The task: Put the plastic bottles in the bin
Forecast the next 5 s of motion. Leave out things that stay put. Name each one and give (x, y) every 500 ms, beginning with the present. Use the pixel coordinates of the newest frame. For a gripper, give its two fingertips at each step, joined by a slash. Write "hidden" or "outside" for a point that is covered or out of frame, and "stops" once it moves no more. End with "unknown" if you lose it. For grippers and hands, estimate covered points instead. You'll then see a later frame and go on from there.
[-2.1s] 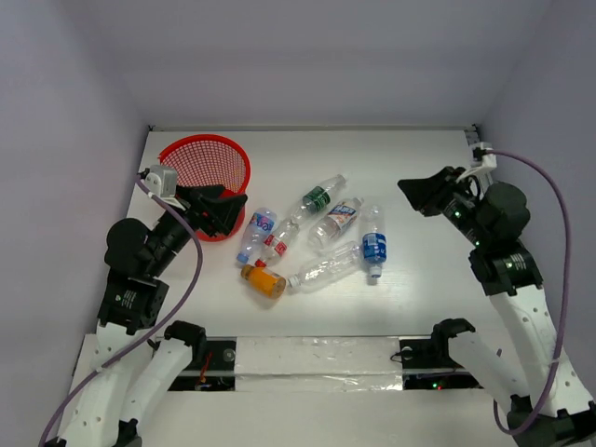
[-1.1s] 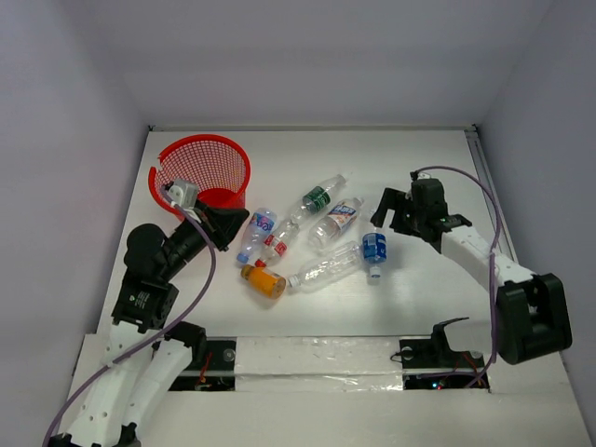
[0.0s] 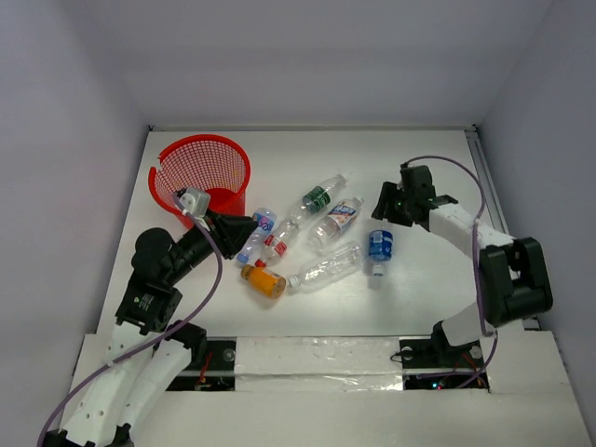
blue-label bottle with white cap: (381, 237) (354, 171) (246, 124) (228, 151) (203, 187) stops
clear unlabelled bottle: (328, 266) (328, 266) (328, 266) (328, 266) (328, 266) (328, 266) (328, 266) (330, 261) (340, 242) (252, 172) (204, 137)
left gripper: (254, 219)/(258, 223) (250, 217)/(254, 222) (244, 218)/(249, 223) (239, 217)/(250, 224) (257, 217)/(274, 229) (316, 230)/(332, 240) (344, 235)/(366, 242) (350, 237)/(370, 245) (351, 220)/(370, 232) (241, 136)/(266, 143) (187, 88)/(207, 99)
right gripper: (390, 221)/(372, 216) (362, 161)/(345, 142) (257, 114)/(237, 93) (239, 136)/(212, 117) (281, 141)/(260, 125) (383, 165)/(378, 150) (416, 230)/(403, 193) (408, 232)/(393, 200) (409, 220)/(402, 199) (366, 231)/(353, 216) (299, 288)/(279, 271)

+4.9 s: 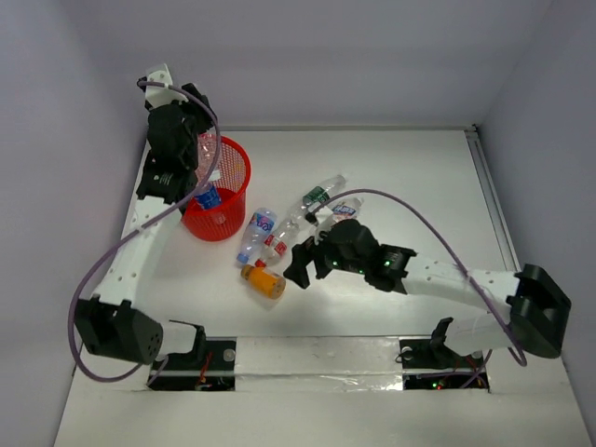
clear unlabelled bottle: (204, 136) (207, 140) (194, 197) (194, 197) (194, 197) (191, 194) stops
small orange bottle: (264, 281) (264, 281) (262, 281) (259, 272) (236, 171) (213, 180) (219, 188) (213, 195) stops
left gripper: (187, 87)/(206, 99) (186, 95)/(213, 101) (199, 100)/(224, 111) (189, 143)/(224, 144) (180, 178)/(211, 177) (192, 197)/(216, 200) (238, 212)/(252, 217) (275, 229)/(291, 238) (277, 236)/(297, 247) (279, 233)/(300, 243) (284, 229)/(303, 240)
right gripper: (304, 287)/(284, 274) (276, 292)/(258, 261) (271, 300)/(251, 268) (271, 293)/(260, 261) (249, 208)/(237, 185) (214, 187)/(201, 168) (287, 168)/(279, 153) (345, 209)/(333, 191) (364, 236)/(344, 217) (363, 236)/(343, 220) (350, 224)/(332, 214)

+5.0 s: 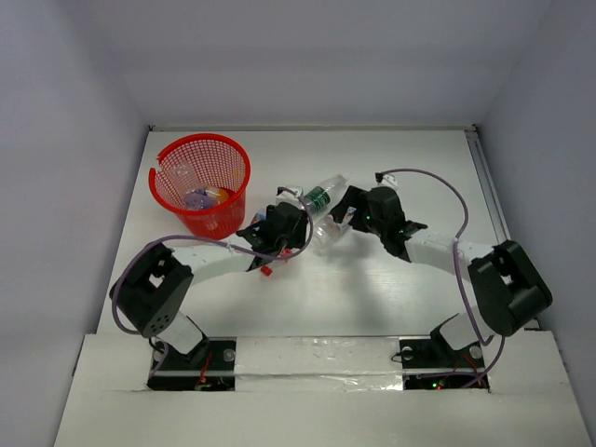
red-label bottle with red cap: (284, 246) (288, 232) (274, 159) (213, 149) (205, 164) (214, 174) (215, 176) (219, 184) stops
bottle with white, blue and orange label: (336, 223) (335, 222) (350, 212) (360, 211) (351, 186) (279, 155) (224, 144) (210, 172) stops
green-label bottle: (316, 200) (316, 200) (312, 198) (303, 193) (298, 190) (301, 190) (303, 193) (307, 196) (314, 200) (320, 203) (326, 201)
small bottle with blue cap: (257, 235) (261, 237) (265, 239) stops
left gripper: (284, 229)/(303, 240) (287, 210)/(304, 219) (263, 131)/(287, 138) (200, 105)/(223, 118) (188, 117)/(216, 127) (177, 122)/(208, 123) (175, 148)/(204, 145) (177, 156)/(204, 153) (200, 141)/(230, 146) (303, 154)/(322, 156) (323, 186)/(346, 192)
right gripper: (350, 224)/(332, 214) (344, 222)/(327, 214) (346, 224)/(330, 220) (360, 226)/(346, 215) (355, 210)/(337, 191) (288, 186)/(266, 166) (231, 173)/(212, 155) (224, 174)/(202, 155) (276, 169)/(263, 150) (380, 200)/(375, 186) (396, 243)/(376, 210)

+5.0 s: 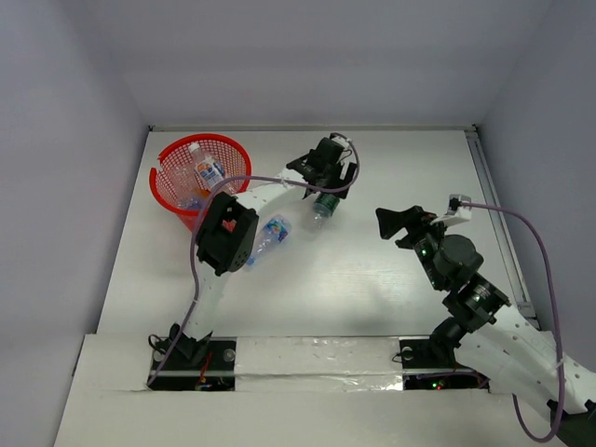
green-label bottle: (326, 201) (333, 184) (278, 120) (209, 106) (173, 131) (170, 154) (182, 165) (195, 177) (192, 179) stops
small bottle with blue cap: (267, 239) (269, 241) (267, 239) (264, 239) (262, 242) (267, 243) (275, 216) (261, 175) (237, 166) (228, 165) (226, 165)
left gripper: (323, 186)/(346, 192) (327, 177)/(348, 182) (266, 104)/(290, 112) (192, 83)/(218, 95) (159, 103)/(185, 121) (160, 127)/(185, 148) (167, 133)/(195, 153) (160, 137)/(190, 137) (163, 157)/(193, 148) (161, 157)/(194, 151) (153, 161)/(187, 152)
right gripper: (396, 243)/(376, 210) (380, 236)/(370, 216) (343, 241)/(326, 226) (298, 235)/(276, 225) (287, 235)/(267, 226) (288, 237)/(269, 227) (294, 215)/(275, 201) (281, 178)/(260, 156) (244, 167)/(231, 140) (213, 171)/(238, 137) (276, 183)/(310, 143)

